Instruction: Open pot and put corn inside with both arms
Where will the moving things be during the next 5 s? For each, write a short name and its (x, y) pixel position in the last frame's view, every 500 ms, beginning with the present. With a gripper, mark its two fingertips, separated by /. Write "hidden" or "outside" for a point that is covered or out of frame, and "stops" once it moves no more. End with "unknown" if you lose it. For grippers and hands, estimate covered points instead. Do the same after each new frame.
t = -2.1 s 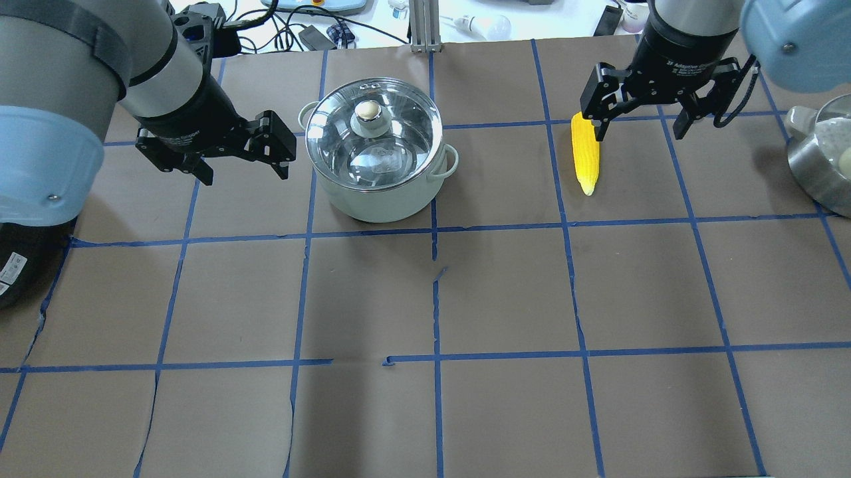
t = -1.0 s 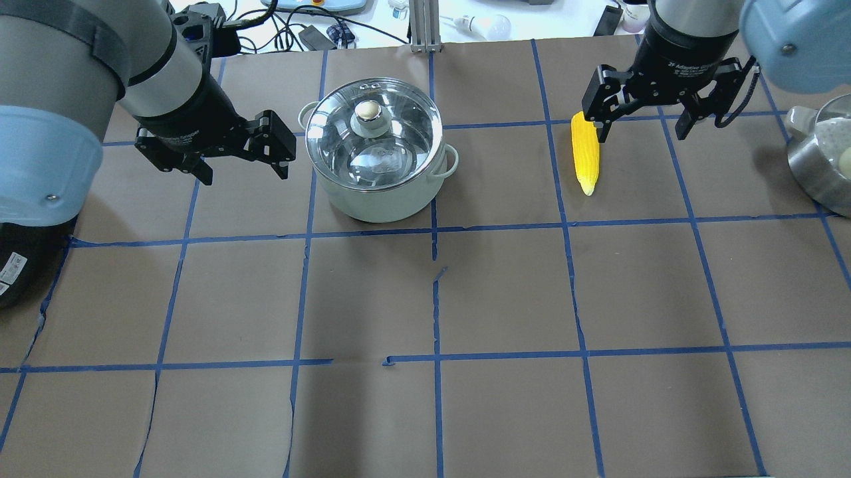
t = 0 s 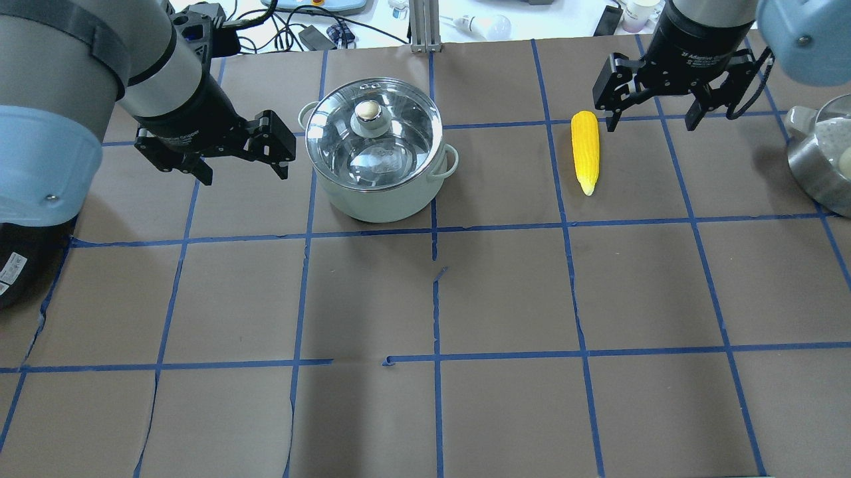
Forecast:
yellow corn cob: (585, 151) (585, 151) (585, 151) (585, 151) (585, 151) (585, 151) (585, 151) (585, 151) (584, 151) (581, 133) (577, 105)
robot's left gripper: (214, 179)/(283, 173) (214, 179)/(283, 173) (214, 179)/(282, 173) (217, 179)/(285, 174) (218, 175)/(286, 171) (245, 132)/(306, 127) (299, 105)/(353, 101) (330, 101)/(381, 100) (337, 108)/(387, 106) (343, 114)/(389, 113) (354, 115)/(380, 114)
robot's right gripper: (612, 125)/(685, 124) (611, 123)/(685, 122) (606, 123)/(680, 122) (602, 118)/(674, 117) (581, 126)/(643, 127) (575, 127)/(627, 129) (581, 141)/(627, 145) (566, 146)/(609, 153) (566, 140)/(603, 146) (577, 123)/(597, 127) (566, 85)/(588, 87)

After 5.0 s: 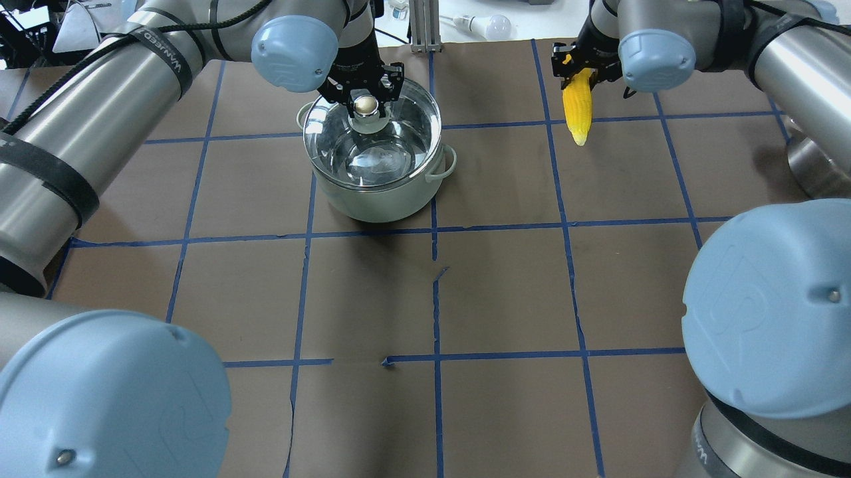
glass pot lid: (371, 129) (337, 106) (233, 129) (181, 191) (175, 220) (179, 227) (182, 231) stops
yellow corn cob: (577, 104) (535, 90) (471, 87) (397, 95) (373, 98) (370, 128) (374, 148) (382, 147) stops
robot's left gripper: (354, 114)/(380, 113) (316, 87)/(344, 84) (211, 113)/(239, 108) (156, 179)/(181, 174) (152, 213)/(176, 209) (163, 216)/(187, 217) (159, 216)/(183, 218) (161, 222)/(184, 223) (159, 223)/(188, 224) (131, 184)/(181, 184) (157, 140)/(222, 131)
robot's right gripper: (565, 84)/(587, 86) (527, 70)/(544, 70) (460, 65)/(478, 64) (386, 71)/(404, 71) (358, 73)/(383, 73) (338, 68)/(391, 69) (387, 64)/(443, 65) (503, 87)/(567, 88) (567, 139)/(636, 139) (569, 153)/(639, 152) (574, 143)/(644, 143)

